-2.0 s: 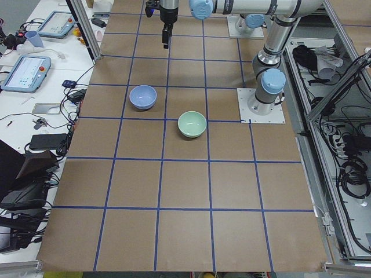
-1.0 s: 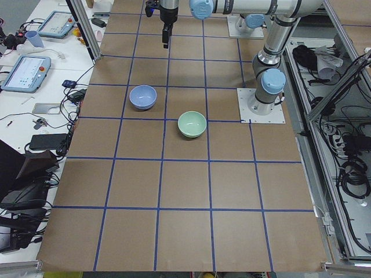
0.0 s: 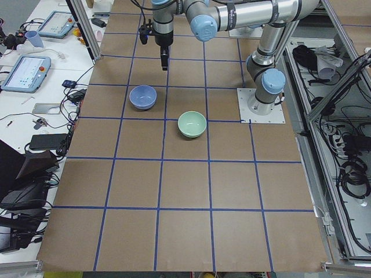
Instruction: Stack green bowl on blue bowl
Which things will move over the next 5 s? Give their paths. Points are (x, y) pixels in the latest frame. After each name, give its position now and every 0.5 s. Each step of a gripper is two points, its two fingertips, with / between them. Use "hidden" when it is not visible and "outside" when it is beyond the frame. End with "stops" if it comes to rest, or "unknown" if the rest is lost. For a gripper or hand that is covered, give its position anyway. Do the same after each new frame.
green bowl: (192, 125) (192, 125) (192, 125) (192, 125) (192, 125) (192, 125) (192, 125) (194, 125) (192, 120) (187, 113) (171, 93)
black robot gripper: (165, 70)/(165, 64) (175, 95)/(175, 88) (184, 120)/(184, 113) (186, 138)/(186, 130) (189, 149)/(189, 140) (191, 147)/(191, 139) (193, 145)/(193, 137) (193, 143)/(193, 139) (189, 138)/(189, 134) (184, 130)/(184, 127) (168, 107)/(168, 104)

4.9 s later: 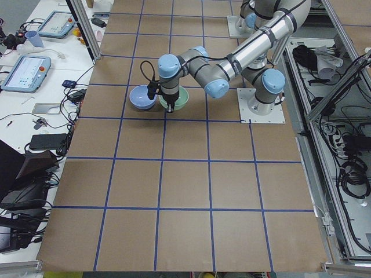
green bowl: (174, 98) (160, 82) (151, 82) (143, 82) (142, 84) (142, 86) (142, 89) (142, 93) stops
black robot gripper: (170, 112)/(170, 109) (159, 94)/(159, 92) (150, 95)/(150, 92) (141, 95)/(141, 92) (141, 97)/(141, 94) (140, 100)/(140, 97) (140, 103)/(141, 98) (140, 104)/(141, 98) (140, 102)/(141, 95) (145, 82)/(146, 76) (152, 65)/(153, 59)

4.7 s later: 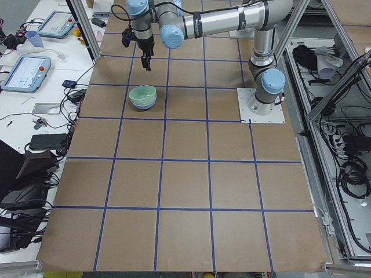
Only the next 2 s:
black robot gripper: (148, 70)/(148, 64) (156, 60)/(157, 54) (165, 49)/(165, 43) (169, 44)/(170, 38) (169, 43)/(170, 37)

